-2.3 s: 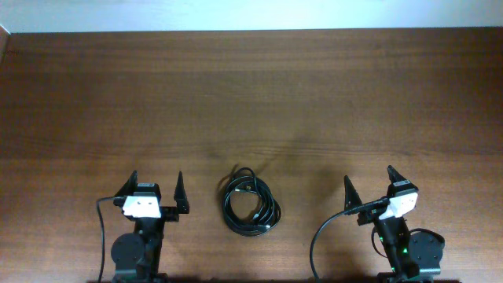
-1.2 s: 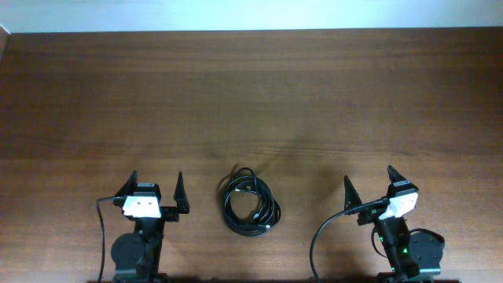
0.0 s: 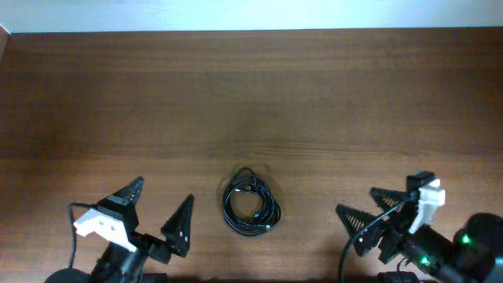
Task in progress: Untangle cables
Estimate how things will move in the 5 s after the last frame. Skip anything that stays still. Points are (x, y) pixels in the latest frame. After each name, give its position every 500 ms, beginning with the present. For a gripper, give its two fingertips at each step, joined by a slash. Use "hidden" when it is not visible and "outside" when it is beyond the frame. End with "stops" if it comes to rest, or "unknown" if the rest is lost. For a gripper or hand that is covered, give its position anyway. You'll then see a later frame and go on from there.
black cable: (251, 204) (251, 204) (251, 204) (251, 203) (264, 192) (273, 151) (272, 140) (268, 150) (284, 155) (319, 163) (364, 182)
black cable: (251, 204) (251, 204) (251, 204) (251, 202) (263, 191) (268, 145) (266, 133) (260, 143) (269, 148) (297, 161) (343, 199)
black cable: (250, 202) (250, 202) (250, 202) (251, 201) (263, 190) (267, 144) (264, 131) (258, 140) (259, 141) (277, 144) (332, 164)
robot's left gripper: (144, 179)/(190, 195) (185, 173)/(220, 183) (240, 142)/(251, 167) (248, 164)/(253, 180) (251, 170)/(251, 170) (247, 135)/(247, 135) (259, 110)/(259, 110) (253, 112)/(253, 112) (250, 115)/(250, 115) (201, 115)/(201, 115) (239, 129)/(262, 160)
robot's right gripper: (339, 207)/(369, 191) (293, 196)/(318, 177) (310, 237)/(337, 206) (305, 233)/(332, 205) (303, 231)/(330, 203) (297, 223)/(323, 198) (281, 180)/(311, 157) (258, 174)/(277, 157) (260, 159)/(260, 159) (356, 145)/(356, 145) (394, 164)/(394, 164)

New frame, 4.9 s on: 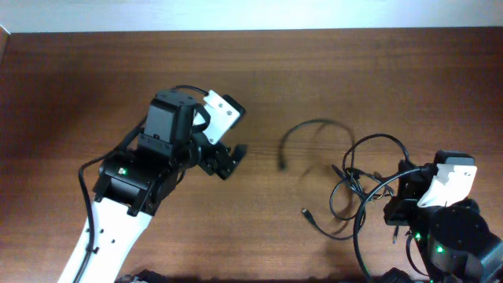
black cable: (367, 184) (350, 175) (341, 169) (345, 166) (347, 165) (348, 161) (344, 148) (334, 161) (403, 158) (470, 154) (482, 141)
black cable: (346, 200) (334, 192) (326, 183) (327, 173) (326, 167) (307, 166) (259, 159) (267, 190) (211, 151) (169, 153) (179, 155)
black cable: (334, 161) (326, 174) (320, 179) (316, 167) (312, 160) (287, 157) (228, 145) (258, 193) (200, 149) (160, 163) (170, 167)
robot's left gripper: (212, 117)/(246, 148) (303, 196)/(305, 220) (310, 184)/(311, 198) (327, 169)/(328, 180) (325, 156)/(329, 183) (294, 161)/(294, 161) (242, 146)/(242, 146) (237, 154)/(237, 154) (93, 134)/(93, 134) (118, 134)/(118, 134) (134, 138)/(134, 138)
robot's right gripper: (402, 162)/(402, 162) (352, 163)/(353, 162) (361, 167)/(361, 167) (356, 182)/(356, 182) (348, 193)/(348, 193) (364, 185)/(364, 185) (398, 164)/(398, 164) (388, 130)/(388, 130) (488, 166)/(488, 166) outside outside

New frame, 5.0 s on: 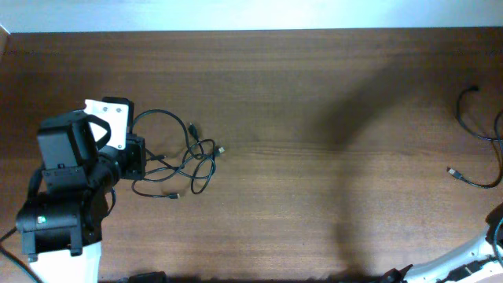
black cable: (179, 155) (202, 154) (229, 154) (238, 153) (238, 153) (245, 153) (255, 153) (283, 153) (301, 198) (306, 216) (299, 170)
black cable: (170, 167) (189, 165) (211, 162) (211, 160) (211, 160) (216, 158) (224, 156) (259, 165) (262, 204) (263, 220) (265, 178)
robot's left gripper: (134, 138)/(134, 138) (145, 137)/(145, 137) (191, 102)/(214, 132) (137, 114)/(181, 134) (138, 116)/(182, 136) (138, 116)/(182, 137) (142, 120)/(184, 140) (195, 142)/(224, 174) (223, 128)/(242, 169) (175, 160)/(207, 202) (172, 164)/(205, 205)
robot's right gripper: outside (398, 77)/(419, 80) (319, 170)/(341, 132) (259, 165)/(288, 147) (248, 180)/(261, 171) (256, 173)/(262, 170) (260, 128)/(260, 128) (277, 89)/(277, 89) (340, 108)/(377, 104) (310, 169)/(335, 184) (266, 154)/(266, 154)

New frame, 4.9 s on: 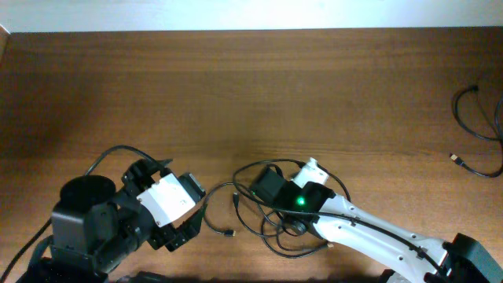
black cable: (303, 216) (289, 110) (293, 131) (323, 133) (350, 137) (355, 152) (360, 167) (376, 170) (416, 151) (455, 131) (478, 116)
black cable: (263, 220) (269, 136) (274, 182) (282, 189) (285, 192) (250, 169) (216, 145) (194, 134) (197, 147) (200, 160) (203, 175)
robot's left gripper: (171, 163)/(204, 205) (175, 167)/(207, 210) (179, 169)/(210, 213) (179, 170)/(210, 213) (181, 170)/(211, 214) (244, 169)/(257, 195) (279, 191)/(279, 191) (187, 145)/(187, 145) (192, 147)/(192, 147) (193, 150)/(193, 150) (192, 160)/(192, 160)
robot's right gripper: (287, 195)/(287, 195) (260, 69)/(260, 69) (276, 82)/(276, 82) (294, 83)/(294, 83) (375, 114)/(375, 114) (376, 165)/(376, 165) (376, 169)/(376, 169) (368, 97)/(368, 97) outside outside outside

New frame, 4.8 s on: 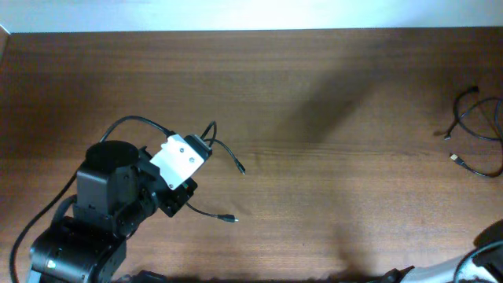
black cable: (481, 118) (473, 112) stops
black cable: (203, 169) (203, 187) (203, 187) (203, 187) (202, 189) (212, 184) (303, 145) (483, 143) (470, 132) stops
robot's left gripper: (192, 156)/(192, 156) (228, 112)/(228, 112) (72, 118)/(97, 120) (70, 117)/(103, 121) (75, 117)/(107, 121) (82, 118)/(113, 123) (189, 152)/(193, 156) (197, 171)/(201, 175) (171, 182)/(174, 185) (121, 232)/(127, 233) (123, 234)/(130, 236)
robot's right gripper: outside (345, 104)/(375, 102) (260, 209)/(273, 169) (205, 223)/(210, 193) (194, 212)/(196, 176) (193, 190)/(193, 190) (263, 114)/(263, 114) outside (418, 74)/(463, 65) outside (362, 200)/(412, 177)

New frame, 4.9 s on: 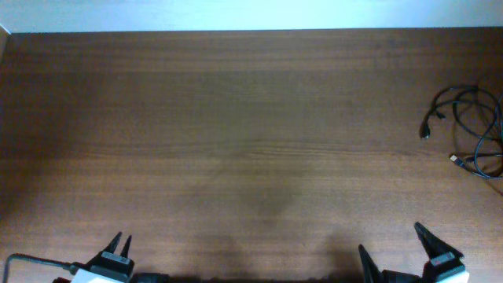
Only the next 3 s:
robot's left gripper: (123, 233)/(130, 235) (122, 233)/(131, 236) (121, 234)/(133, 238) (184, 163)/(220, 186) (153, 160)/(196, 173) (142, 170)/(185, 175) (142, 170)/(185, 175)
robot's right gripper: (363, 246)/(414, 225) (376, 171)/(419, 171) (356, 175)/(398, 169) stops

